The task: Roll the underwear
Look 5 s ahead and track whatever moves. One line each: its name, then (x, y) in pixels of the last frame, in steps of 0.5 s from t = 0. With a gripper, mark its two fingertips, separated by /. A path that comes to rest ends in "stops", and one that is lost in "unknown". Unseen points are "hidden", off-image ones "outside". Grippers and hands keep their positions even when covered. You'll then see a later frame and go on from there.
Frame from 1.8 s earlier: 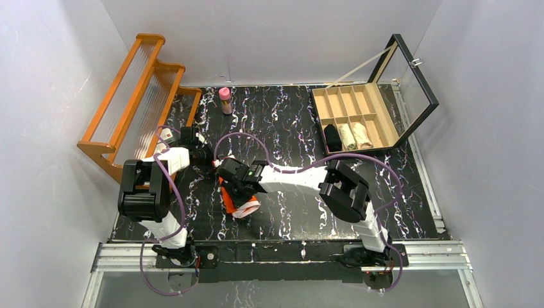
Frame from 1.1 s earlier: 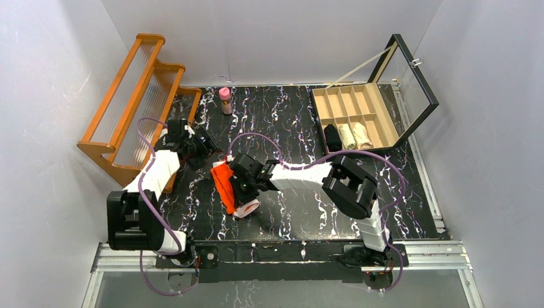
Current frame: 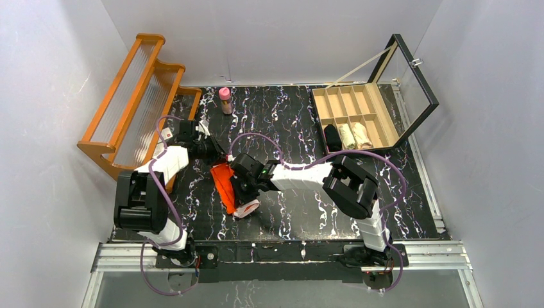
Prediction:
orange underwear with white trim: (234, 190) (232, 189) (232, 191) (234, 194) (236, 197) (235, 198) (236, 198) (244, 191) (253, 190) stops
robot's left gripper: (232, 159)/(232, 159) (220, 162)/(220, 162) (213, 172)/(213, 172) (214, 177)/(214, 177) (212, 185)/(213, 184) (206, 193)/(214, 187) (209, 159)/(223, 152) (228, 176)/(240, 171) (238, 195)/(249, 191) (238, 196)/(251, 190) (231, 196)/(243, 190)
robot's right gripper: (235, 207)/(237, 206) (236, 206)/(237, 205) (241, 207)/(242, 206) (253, 205)/(254, 205) (249, 216)/(255, 210) (241, 214)/(254, 202) (229, 222)/(237, 215) (244, 224)/(254, 216) (259, 177)/(271, 177) (260, 165)/(272, 165) (253, 180)/(258, 180)

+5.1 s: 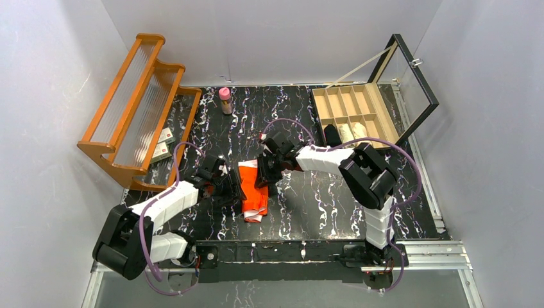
robot's left gripper: (235, 203)/(246, 198) (230, 203)/(245, 197) (230, 208)/(246, 199) (235, 209)/(248, 201) (241, 210)/(248, 205) (242, 211)/(249, 207) (240, 212)/(252, 205) (248, 214)/(256, 210) (254, 214)/(255, 213) stops
robot's right gripper: (255, 186)/(258, 186) (249, 177)/(263, 176) (264, 202)/(280, 208) (255, 202)/(267, 209) (253, 204)/(264, 211) (254, 209)/(260, 213) (261, 213)/(261, 213) (265, 213)/(265, 213) (265, 213)/(266, 214) (270, 197)/(284, 195) (276, 183)/(289, 162)

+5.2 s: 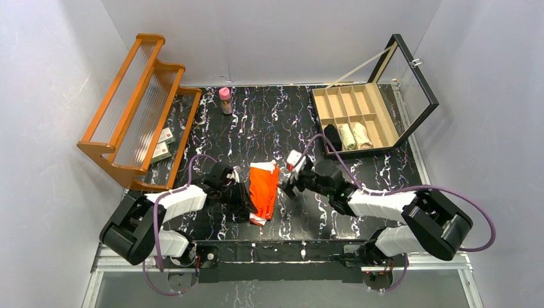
orange underwear with white trim: (264, 192) (261, 193) (259, 193) (258, 193) (260, 194) (264, 196) (269, 195) (273, 194) stops
robot's left gripper: (256, 212)/(257, 212) (249, 212)/(250, 212) (248, 214)/(248, 214) (248, 214)/(249, 214) (248, 214)/(249, 214) (245, 213)/(248, 211) (241, 203)/(250, 197) (239, 194)/(248, 188) (240, 195)/(249, 190) (251, 203)/(262, 200) (260, 203)/(270, 201)
robot's right gripper: (276, 184)/(288, 163) (271, 222)/(267, 201) (264, 220)/(258, 205) (258, 220)/(253, 210) (257, 221)/(253, 215) (255, 215)/(255, 215) (262, 217)/(262, 217) (271, 222)/(271, 222) (275, 210)/(276, 210) (279, 206)/(279, 206) (278, 206)/(278, 206)

